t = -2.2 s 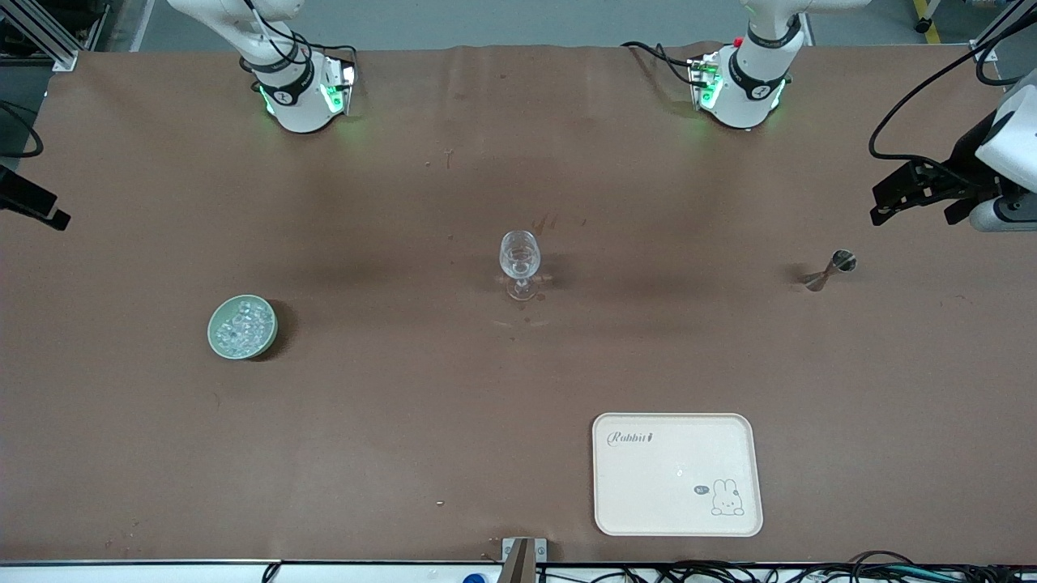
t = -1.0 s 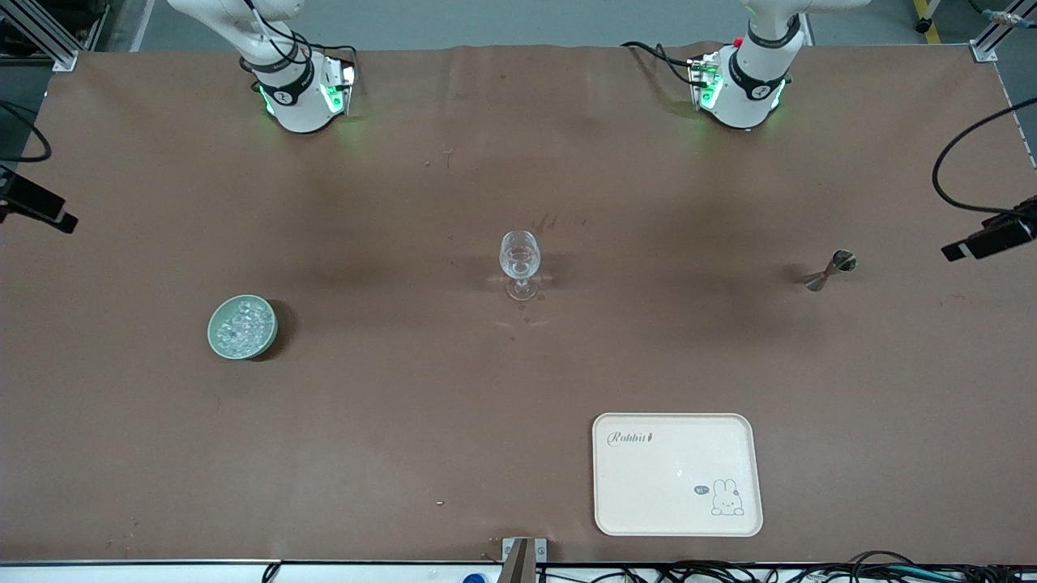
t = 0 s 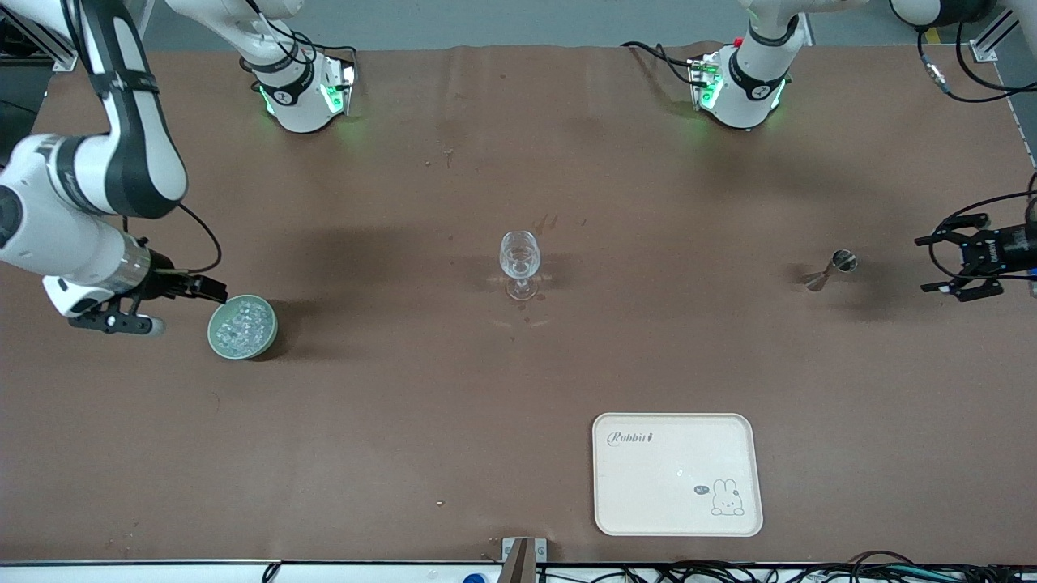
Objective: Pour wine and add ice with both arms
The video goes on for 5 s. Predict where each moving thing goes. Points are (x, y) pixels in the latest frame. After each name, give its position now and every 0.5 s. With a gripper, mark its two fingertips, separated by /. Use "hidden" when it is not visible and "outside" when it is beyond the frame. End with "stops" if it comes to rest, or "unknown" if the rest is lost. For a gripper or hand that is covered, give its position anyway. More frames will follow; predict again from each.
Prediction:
metal jigger: (831, 270) (831, 270) (831, 270) (831, 270) (831, 270) (831, 270) (834, 270) (845, 271) (838, 282) (774, 293) (668, 280)
clear ice cube: (256, 324) (256, 324) (256, 324) (256, 324) (256, 324) (256, 324) (256, 324) (256, 324) (256, 324) (255, 325) (217, 323)
robot's left gripper: (922, 288)/(916, 245) (870, 287)/(861, 246) (848, 286)/(836, 250) (828, 286)/(815, 255) (827, 287)/(815, 258) (828, 289)/(816, 261) (823, 282)/(819, 273) (837, 280)/(833, 271) (840, 295)/(835, 284) (756, 318)/(753, 306) (658, 294)/(658, 282)
robot's right gripper: (175, 293)/(221, 298) (198, 321)/(241, 325) (216, 322)/(251, 325) (221, 325)/(248, 327) (226, 325)/(251, 327) (228, 326)/(252, 328) (232, 322)/(255, 324) (235, 323)/(258, 325) (237, 324)/(259, 326) (242, 325)/(253, 326) (213, 325)/(225, 327)

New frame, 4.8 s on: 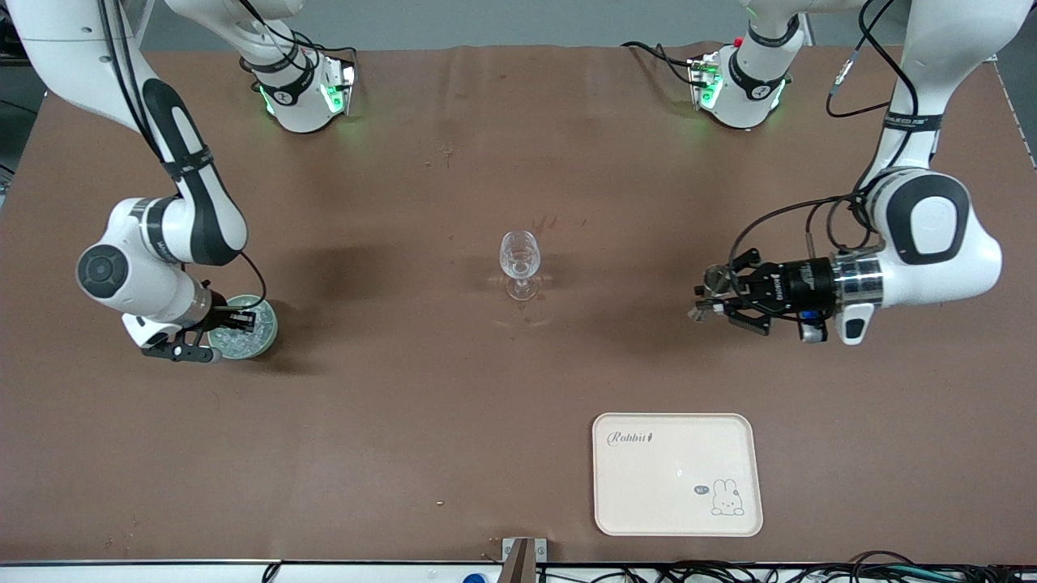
metal jigger: (710, 291) (617, 267) (570, 257) (556, 259) (549, 259) (546, 261) (541, 259) (541, 259) (542, 260) (584, 299) (650, 375)
clear ice cube: (253, 325) (171, 318) (82, 255) (36, 188) (41, 193) (41, 202) (42, 207) (44, 209) (80, 208) (220, 225) (371, 239)
robot's left gripper: (695, 305)/(693, 293) (604, 281)/(606, 270) (561, 271)/(563, 261) (550, 275)/(552, 266) (549, 276)/(553, 267) (547, 275)/(551, 266) (541, 272)/(546, 263) (542, 272)/(546, 264) (540, 273)/(543, 264) (579, 313)/(580, 303) (655, 398)/(651, 387)
robot's right gripper: (236, 325)/(248, 327) (161, 316)/(174, 318) (65, 244)/(81, 247) (29, 179)/(47, 182) (34, 184)/(52, 187) (35, 194)/(53, 197) (36, 200)/(53, 203) (38, 201)/(56, 203) (64, 200)/(81, 202) (205, 220)/(222, 223) (370, 233)/(385, 237)

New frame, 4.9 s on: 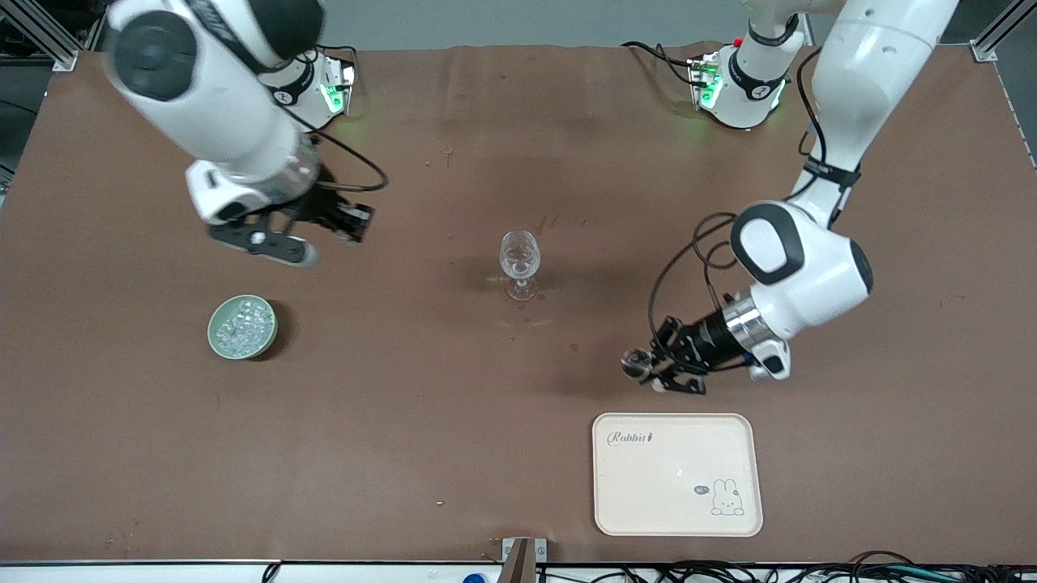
metal jigger: (642, 368) (691, 413) (718, 447) (714, 458) stops
clear ice cube: (353, 238) (458, 241) (521, 245) (526, 247) (527, 249) hidden hidden (520, 264) stops
robot's left gripper: (643, 384)/(639, 372) (693, 439)/(687, 428) (717, 460)/(710, 449) (708, 471)/(701, 462) (712, 480)/(698, 463) (740, 490)/(706, 447) (770, 467)/(744, 419) (796, 446)/(783, 396) (880, 442)/(874, 391) (921, 359)/(959, 332) (896, 251)/(960, 247)
robot's right gripper: (345, 231)/(360, 235) (461, 234)/(474, 238) (493, 237)/(506, 242) (507, 235)/(519, 239) (511, 234)/(524, 238) (515, 235)/(528, 239) (513, 235)/(529, 240) (493, 238)/(526, 250) (349, 264)/(404, 288) (140, 264)/(204, 293) outside/(55, 251)

